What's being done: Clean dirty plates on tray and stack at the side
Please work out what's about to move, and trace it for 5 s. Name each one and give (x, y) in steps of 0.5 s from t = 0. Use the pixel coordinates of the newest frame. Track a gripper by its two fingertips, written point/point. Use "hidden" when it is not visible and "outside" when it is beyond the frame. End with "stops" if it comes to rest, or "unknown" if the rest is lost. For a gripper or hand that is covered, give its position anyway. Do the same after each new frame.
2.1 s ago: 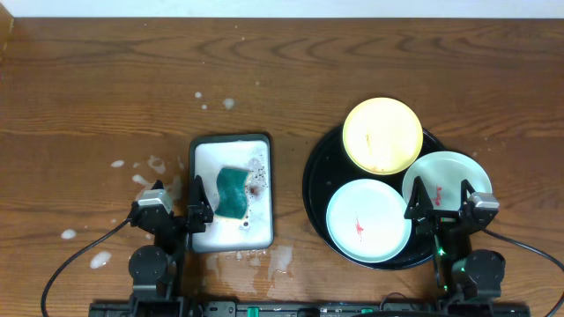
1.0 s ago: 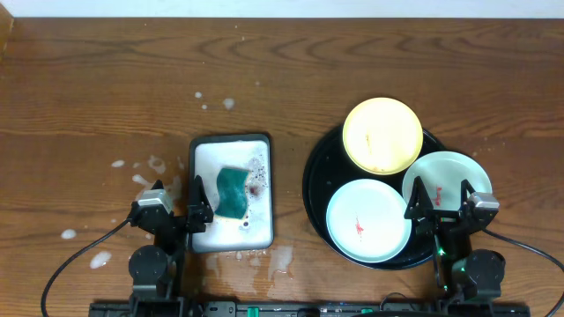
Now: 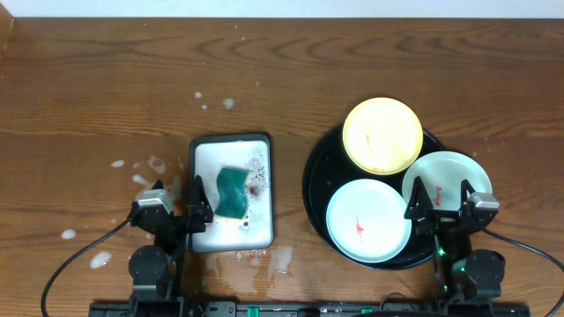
robot's left gripper: (158, 183)/(194, 178) (158, 183)/(194, 178) (158, 183)/(194, 178) (158, 183)/(194, 178) (158, 183)/(194, 178) (158, 183)/(194, 178) (158, 183)/(194, 178) (169, 179)/(205, 178) (163, 150)/(203, 150) (190, 152)/(225, 146) (207, 186)/(237, 180)
robot's right gripper: (418, 178)/(461, 181) (418, 178)/(461, 181) (418, 178)/(461, 181) (418, 178)/(461, 181) (418, 178)/(461, 181) (418, 178)/(461, 181) (418, 178)/(461, 181) (419, 175)/(457, 178) (413, 160)/(456, 165) (395, 153)/(436, 163) (394, 182)/(423, 188)

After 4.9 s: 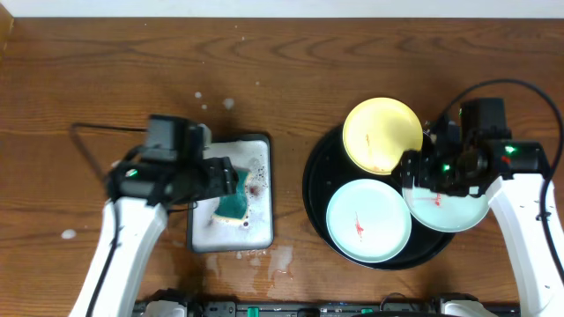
green sponge: (232, 193) (232, 193) (232, 196) (239, 187) (282, 186) (325, 186) (340, 189) (335, 186) (358, 195) (351, 192) (340, 179)
light green plate: (368, 220) (368, 220) (368, 220) (368, 220) (361, 209) (354, 197) (351, 192) (351, 190) stops
light green plate: (447, 191) (447, 191) (447, 191) (445, 190) (445, 194) (446, 198) (446, 200) (444, 203) (445, 203) (444, 205) (442, 208)
yellow plate: (382, 136) (382, 136) (382, 136) (382, 136) (389, 133) (395, 131) (397, 130) (400, 131) (401, 131) (403, 131) (408, 133)
round black tray: (381, 194) (381, 194) (381, 194) (382, 194) (382, 189) (383, 185) stops
robot's left gripper: (202, 184)/(233, 177) (221, 193)/(236, 191) (229, 194)/(231, 193) (234, 181)/(236, 181) (271, 175)/(273, 175) (336, 170)/(338, 170) (334, 189)/(336, 189) (324, 178)/(326, 178) (365, 189)/(367, 189) (334, 191)/(336, 191) (324, 172)/(326, 172)
robot's right gripper: (394, 173)/(427, 179) (389, 187)/(426, 193) (390, 197)/(417, 201) (395, 222)/(410, 226) (390, 205)/(390, 205) (387, 196)/(389, 197) stops

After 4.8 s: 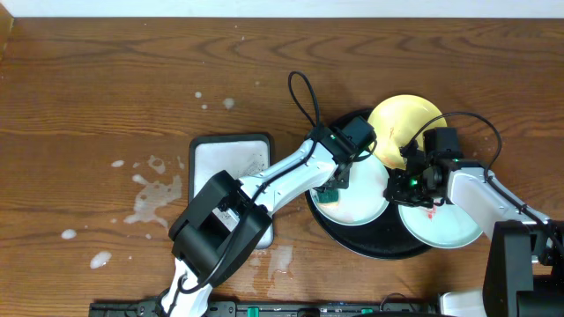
green sponge: (331, 180) (353, 178) (344, 177) (337, 174) (263, 161) (243, 175) (231, 184) stops
light green plate: (349, 187) (351, 186) (351, 186) (352, 187) (360, 192) (366, 175) (371, 163) (373, 158) (376, 156) stops
robot's left gripper: (317, 176)/(319, 176) (355, 173)/(357, 173) (347, 189)/(348, 189) (327, 166)/(329, 166) (259, 152)/(261, 152) (216, 171)/(237, 167) (194, 173)/(231, 165) (189, 176)/(230, 166) stops
robot's right gripper: (388, 194)/(388, 194) (388, 194)/(388, 194) (389, 194)/(389, 194) (388, 193)/(390, 194) (397, 199)/(397, 199) (410, 174)/(410, 174) (415, 153)/(415, 153) (408, 152)/(408, 152) stops

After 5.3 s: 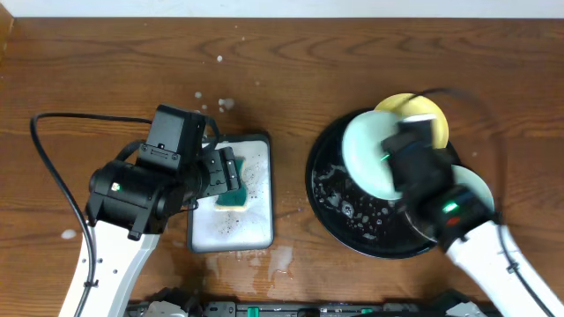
light green plate: (381, 155) (517, 140) (515, 147) (514, 153) (512, 159) stops
light green plate: (449, 203) (449, 203) (448, 203) (447, 203) (445, 199) (432, 189) (421, 190) (417, 188) (414, 185) (423, 185) (420, 185)
robot's right gripper: (420, 151)/(420, 151) (545, 169)/(545, 169) (542, 172)/(550, 193) (487, 187)/(509, 205) (488, 215)/(488, 215) (458, 205)/(458, 205) (457, 174)/(477, 184) (457, 191)/(457, 191) (411, 194)/(411, 194) (441, 179)/(457, 184) (441, 175)/(455, 179)

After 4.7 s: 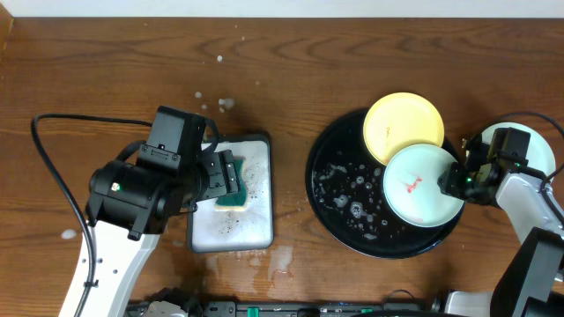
green sponge: (231, 184) (231, 184) (231, 184) (231, 184) (231, 184) (232, 187) (230, 192) (228, 196) (253, 176) (315, 175) (340, 190)
light green plate: (425, 185) (417, 186) (402, 188) (368, 192) (361, 196) (362, 196) (362, 196) (362, 196) (359, 196) (355, 194) (354, 193)
robot's left gripper: (188, 179)/(229, 170) (188, 179)/(229, 170) (188, 179)/(229, 170) (187, 180)/(229, 171) (209, 190)/(237, 185) (226, 187)/(233, 186) (214, 191)/(234, 189) (224, 196)/(227, 196) (236, 171)/(238, 171) (315, 167)/(317, 167) (348, 191)/(350, 191)
robot's right gripper: (441, 180)/(453, 185) (455, 167)/(473, 173) (440, 183)/(440, 183) (403, 197)/(403, 198) (400, 188)/(412, 190) (401, 204)/(413, 206) (408, 197)/(420, 201) (403, 204)/(417, 208) (399, 193)/(405, 194) (390, 194)/(390, 194) (390, 194)/(390, 194)

